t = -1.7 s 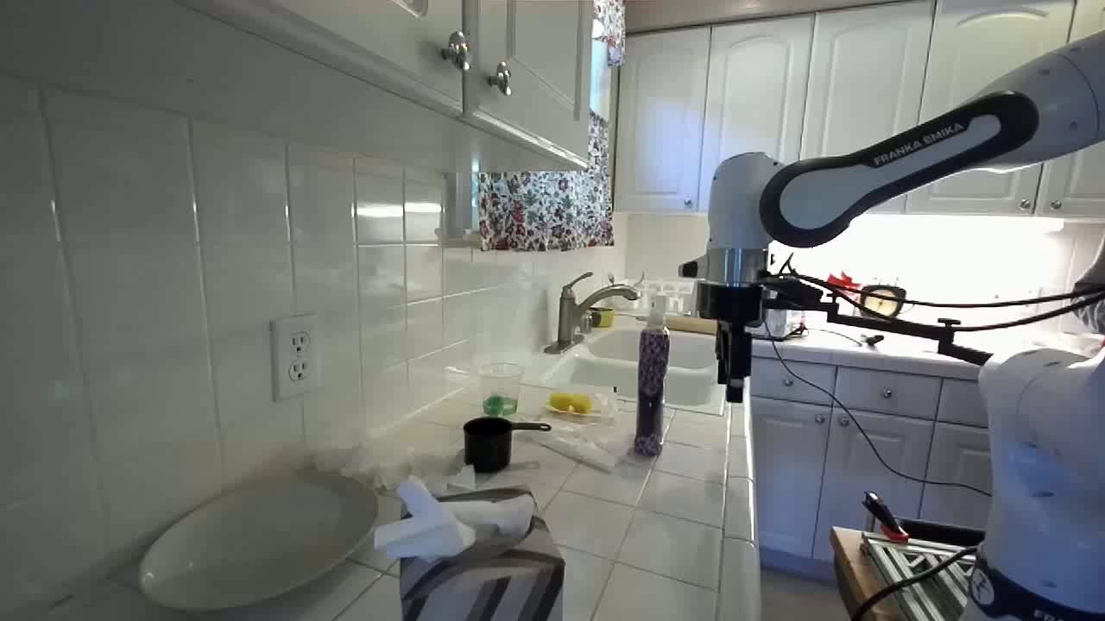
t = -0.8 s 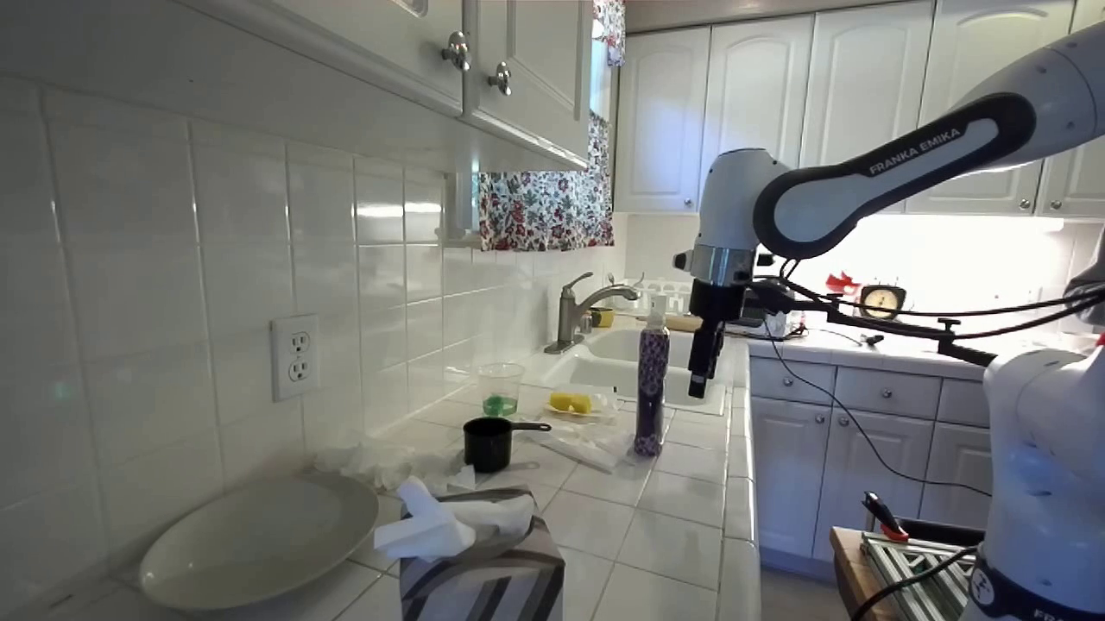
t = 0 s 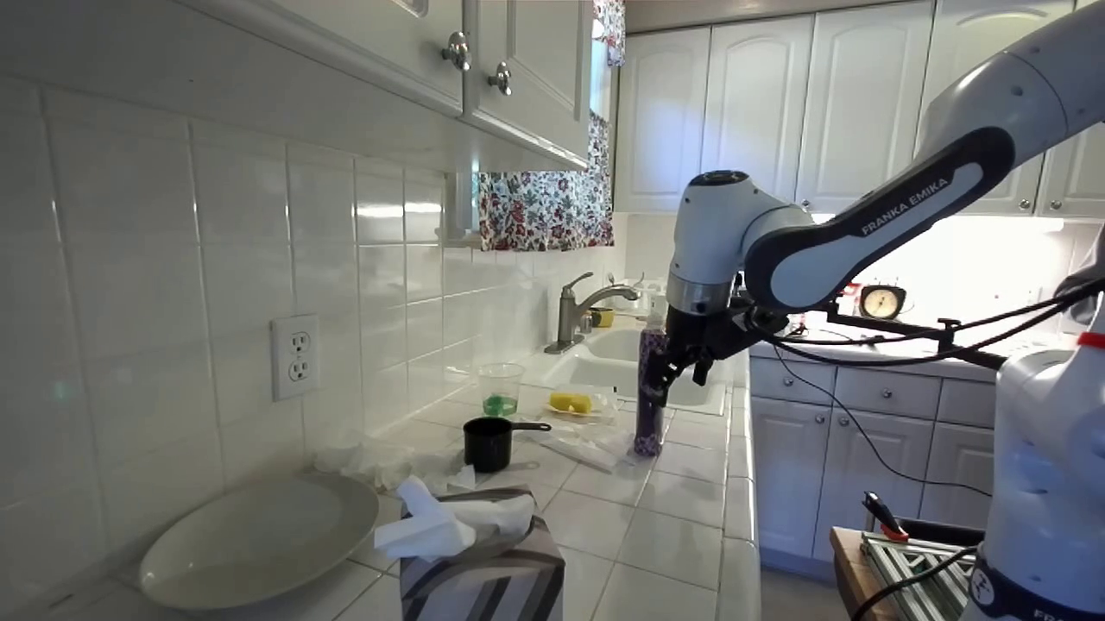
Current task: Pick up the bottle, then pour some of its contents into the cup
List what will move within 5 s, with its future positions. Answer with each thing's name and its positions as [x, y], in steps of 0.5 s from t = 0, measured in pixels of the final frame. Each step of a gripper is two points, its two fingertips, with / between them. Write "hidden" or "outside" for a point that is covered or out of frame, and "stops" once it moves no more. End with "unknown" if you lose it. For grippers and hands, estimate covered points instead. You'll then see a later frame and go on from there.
purple dish soap bottle: [651, 385] [651, 383] [650, 383] [648, 382] [646, 381] [645, 381] [640, 378] [631, 379] [628, 387] [635, 391] [645, 387]
gripper: [695, 382]/[660, 402] [685, 376]/[647, 396] [677, 380]/[639, 402] [660, 376]/[621, 398] [660, 380]/[620, 402] [664, 375]/[626, 395] [651, 384]/[634, 393] [641, 387]/[628, 394] [631, 395]/[619, 402] [649, 403]/[638, 410] [664, 394]/[656, 402]

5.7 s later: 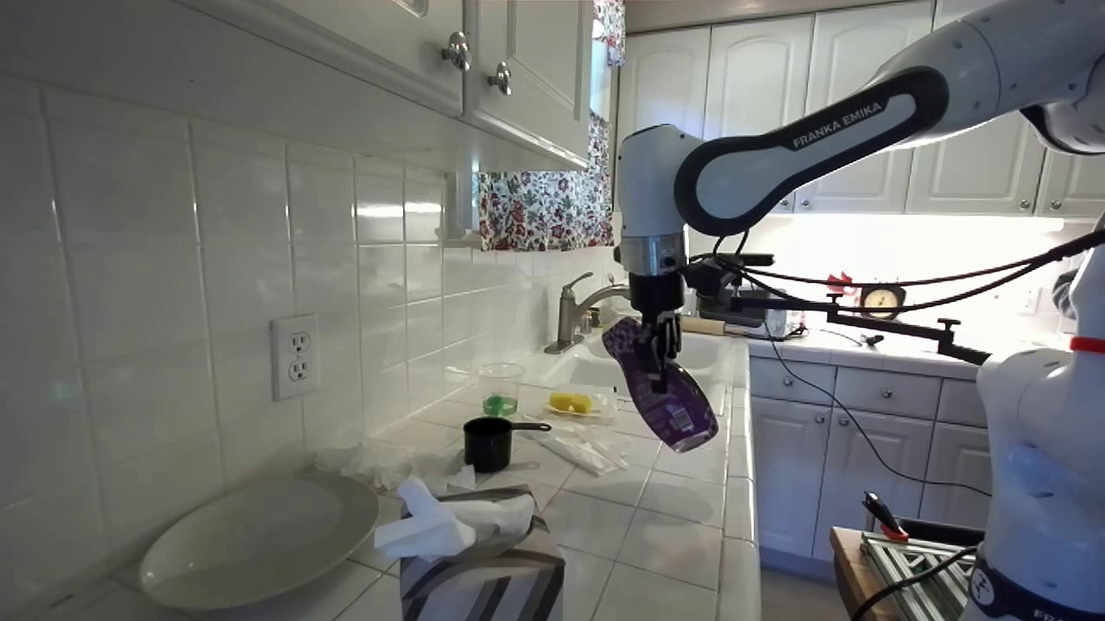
purple dish soap bottle: [658, 381] [659, 377] [661, 374] [653, 363] [627, 349] [619, 339] [615, 337] [617, 349] [605, 357] [586, 359] [572, 363]
gripper: [665, 383]/[658, 392] [669, 384]/[664, 393] [669, 373]/[667, 382] [657, 364]/[657, 374] [632, 346]/[634, 358] [624, 336]/[626, 349] [620, 332]/[622, 345] [623, 344]/[626, 357] [611, 353]/[616, 365] [592, 353]/[599, 364] [577, 356]/[585, 367]

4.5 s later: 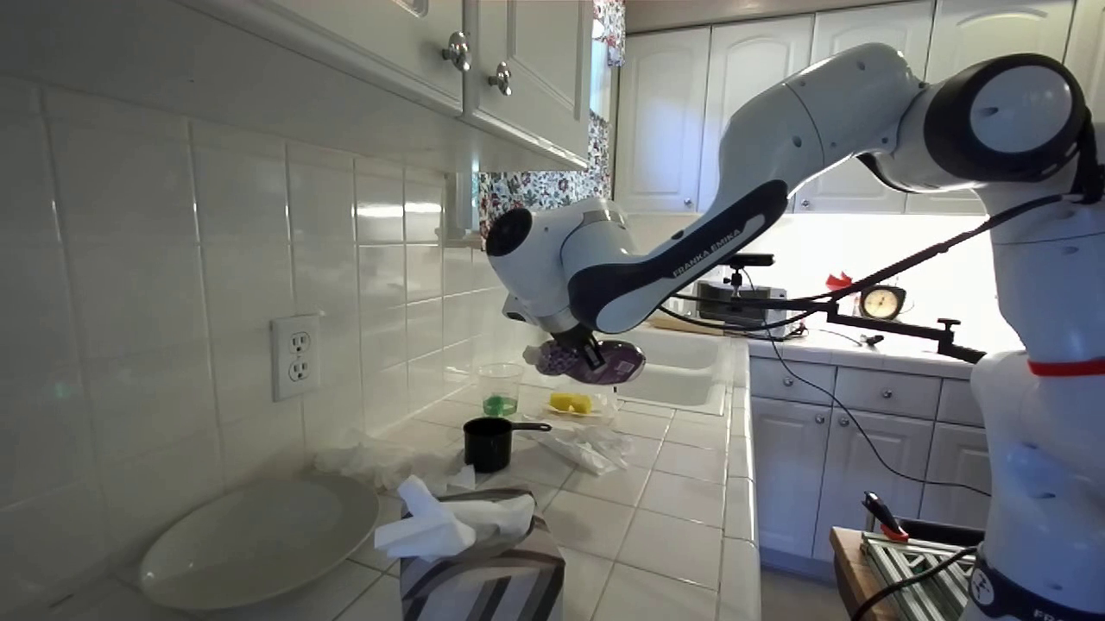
purple dish soap bottle: [587, 359] [573, 363] [566, 368] [563, 369] [558, 367] [554, 365] [552, 363] stops
gripper: [593, 353]/[600, 364] [578, 356]/[586, 367] [571, 360]/[580, 371] [566, 361]/[576, 371] [558, 358]/[568, 368] [551, 354]/[562, 364] [546, 346]/[557, 356] stops

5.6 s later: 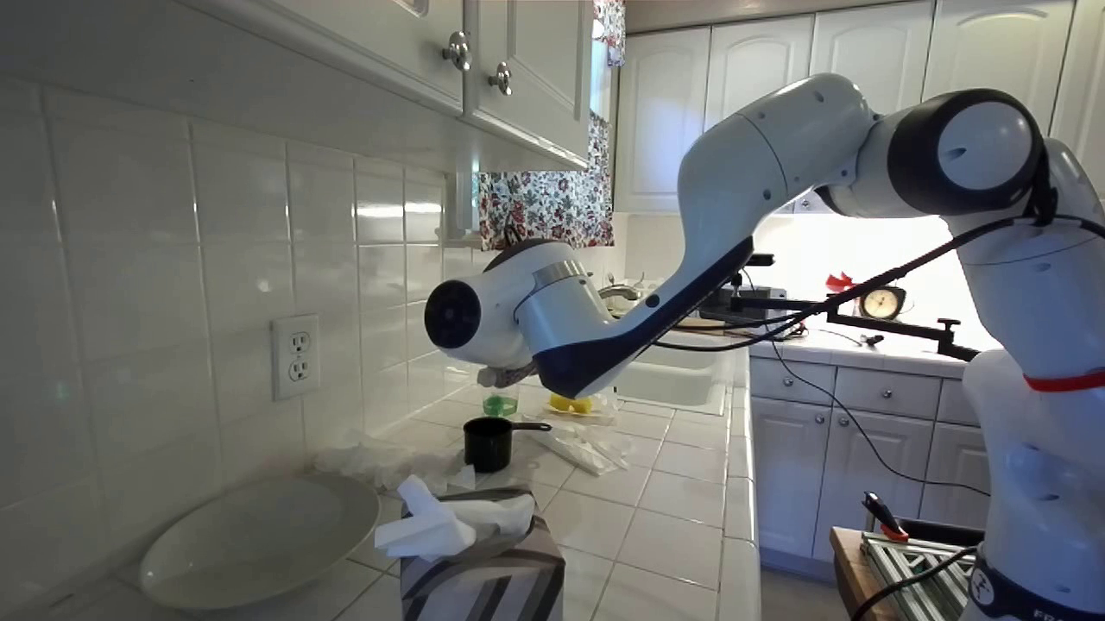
purple dish soap bottle: [542, 361] [533, 367] [524, 373] [520, 380] [528, 381] [545, 385] [540, 395] [531, 404] [535, 420] [546, 429] [558, 432]
gripper: [541, 343]/[551, 355] [537, 355]/[546, 368] [532, 365]/[540, 378] [522, 377]/[527, 392] [529, 378]/[531, 393] [551, 381]/[553, 396] [544, 397]/[547, 412] [534, 406]/[536, 422] [535, 425]/[540, 441] [542, 431]/[549, 445] [558, 433]/[568, 448]

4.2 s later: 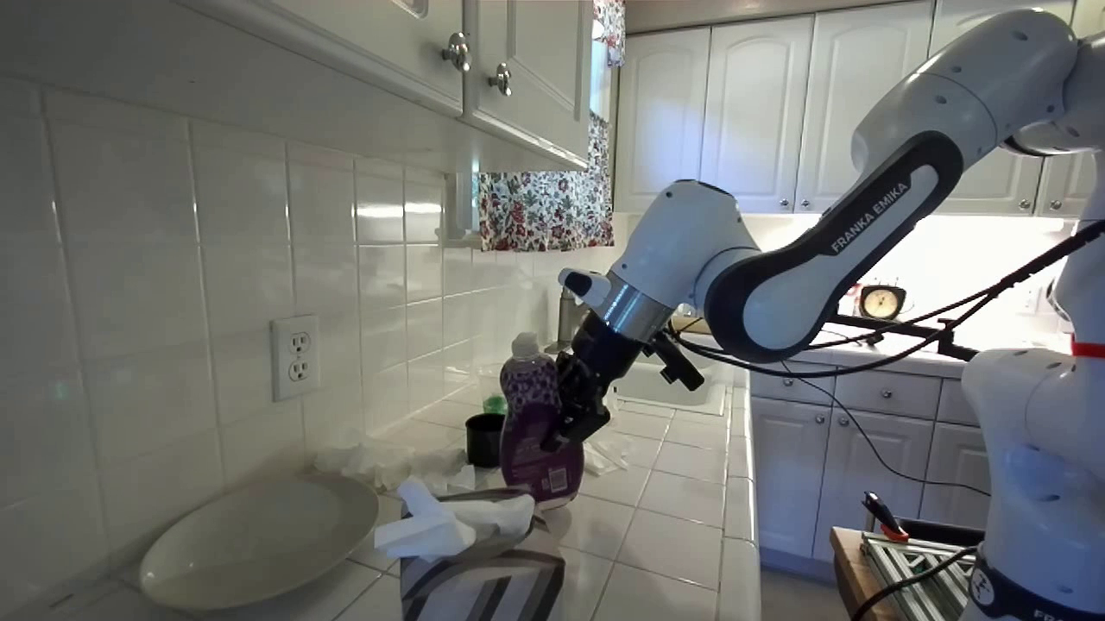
purple dish soap bottle: [539, 428] [551, 431] [562, 434] stops
gripper: [540, 434]/[545, 449] [548, 432]/[556, 446] [560, 425]/[576, 448] [561, 401]/[588, 438] [570, 402]/[596, 436] [599, 402]/[618, 434] [613, 397]/[635, 429] [620, 389]/[642, 422] [625, 391]/[642, 426] [625, 379]/[638, 418] [628, 369]/[640, 412]

